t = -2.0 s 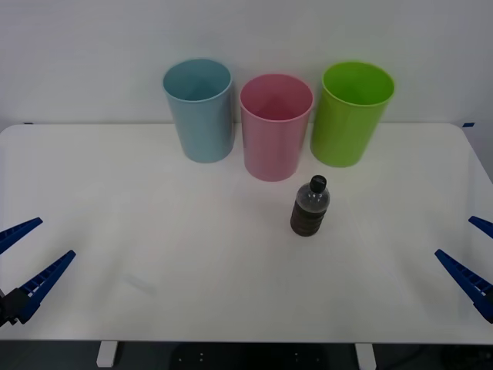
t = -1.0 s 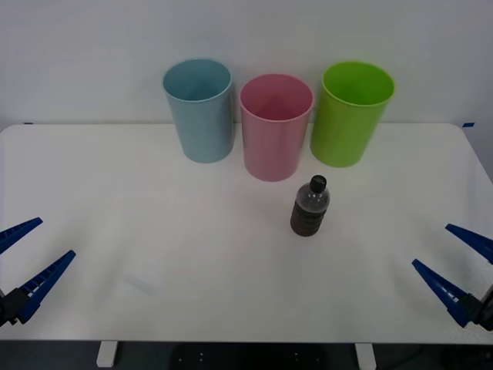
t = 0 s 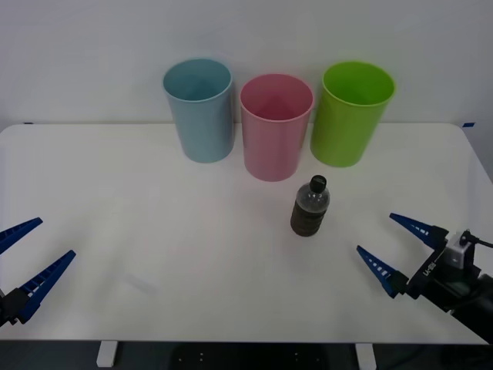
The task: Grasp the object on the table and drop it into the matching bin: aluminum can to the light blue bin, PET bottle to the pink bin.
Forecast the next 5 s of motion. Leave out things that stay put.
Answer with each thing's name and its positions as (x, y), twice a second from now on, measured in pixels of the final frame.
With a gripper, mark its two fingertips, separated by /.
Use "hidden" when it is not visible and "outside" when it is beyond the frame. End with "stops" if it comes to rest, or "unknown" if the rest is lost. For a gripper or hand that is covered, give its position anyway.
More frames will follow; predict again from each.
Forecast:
PET bottle with dark drink: (310, 207) (310, 207) (310, 207) (310, 207) (310, 207) (311, 207) (312, 206) (324, 198) (342, 185) (361, 171) (372, 131)
robot's right gripper: (361, 247)/(391, 217) (338, 234)/(370, 206) (316, 229)/(347, 202) (298, 222)/(331, 197) (287, 216)/(320, 192) (284, 214)/(316, 191) (297, 203)/(305, 197) (304, 199)/(312, 193) (325, 194)/(333, 189) (341, 169)/(350, 165) (349, 127)/(357, 122)

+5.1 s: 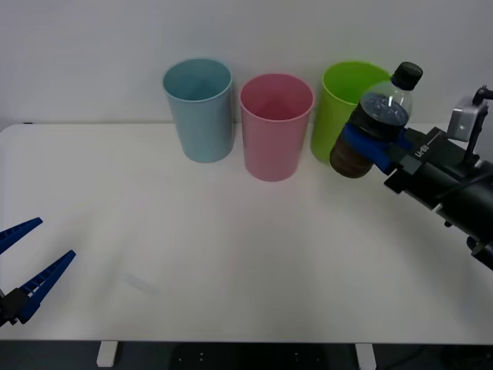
PET bottle with dark drink: (374, 124) (359, 82) (330, 69) (300, 57) (283, 74) (276, 116) hidden hidden hidden hidden hidden
robot's right gripper: (349, 120)/(357, 115) (335, 81)/(343, 76) (311, 63)/(319, 58) (279, 54)/(287, 50) (263, 49)/(272, 45) (254, 53)/(279, 42) (256, 54)/(293, 38) (273, 65)/(310, 45) (299, 90)/(337, 67) (333, 135)/(369, 102) (371, 191)/(406, 151)

